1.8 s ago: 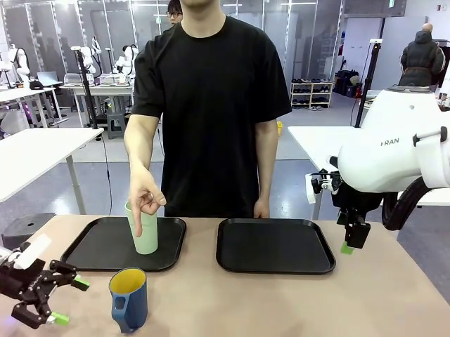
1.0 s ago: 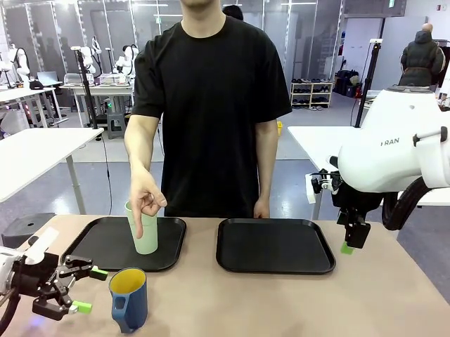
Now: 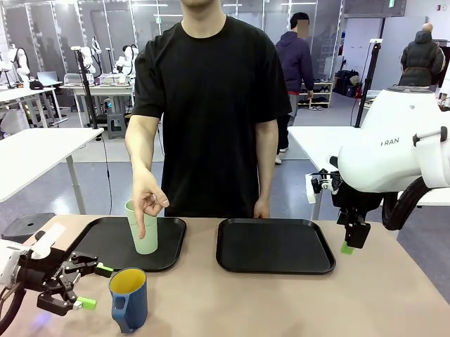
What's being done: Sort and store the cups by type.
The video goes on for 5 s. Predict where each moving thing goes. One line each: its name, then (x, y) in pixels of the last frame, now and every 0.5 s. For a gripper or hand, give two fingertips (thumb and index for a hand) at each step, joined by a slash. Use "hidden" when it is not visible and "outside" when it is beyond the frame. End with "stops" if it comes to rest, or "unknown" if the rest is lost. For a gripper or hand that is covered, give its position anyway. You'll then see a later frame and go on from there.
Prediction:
blue mug with yellow interior: (129, 300) (129, 300) (129, 300) (129, 300) (129, 300) (128, 300) (127, 301) (130, 300) (136, 291) (142, 282) (152, 281)
hand on the left: (167, 205)/(141, 237) (168, 204)/(143, 237) (170, 204)/(145, 236) (172, 204)/(147, 237) (173, 204)/(148, 237) (172, 205)/(148, 237) (171, 205)/(147, 237) (172, 204)/(147, 237) (187, 175)/(195, 164) (164, 215)/(160, 223) (164, 215)/(161, 223)
robot's left gripper: (96, 304)/(112, 273) (101, 306)/(116, 276) (105, 311)/(122, 282) (110, 316)/(126, 287) (116, 317)/(133, 288) (122, 318)/(140, 290) (128, 321)/(146, 292) (133, 318)/(151, 292) (141, 305)/(153, 285) (151, 296)/(163, 274) (163, 294)/(174, 272)

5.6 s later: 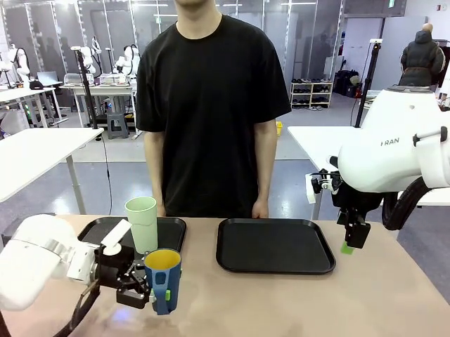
blue mug with yellow interior: (163, 280) (195, 260) (231, 242) (241, 223) (241, 223) (248, 228) (250, 231) (252, 234) (251, 237) (249, 239) (248, 240)
robot's left gripper: (171, 294)/(181, 272) (207, 270)/(210, 251) (243, 247)/(239, 231) (255, 226)/(247, 213) (254, 225)/(246, 213) (260, 230)/(252, 218) (262, 224)/(253, 212) (263, 236)/(253, 224) (260, 240)/(251, 228) (259, 241)/(249, 229) (256, 245)/(244, 230)

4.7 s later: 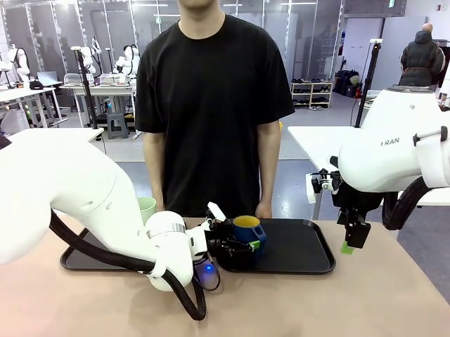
robot's left gripper: (258, 241)/(247, 228) (255, 247)/(243, 231) (255, 246)/(242, 231) (255, 245)/(242, 231) (255, 245)/(242, 230) (254, 244)/(242, 230) (251, 245)/(239, 230) (245, 249)/(232, 234) (239, 257)/(227, 239) (228, 263)/(217, 241) (221, 273)/(210, 250)

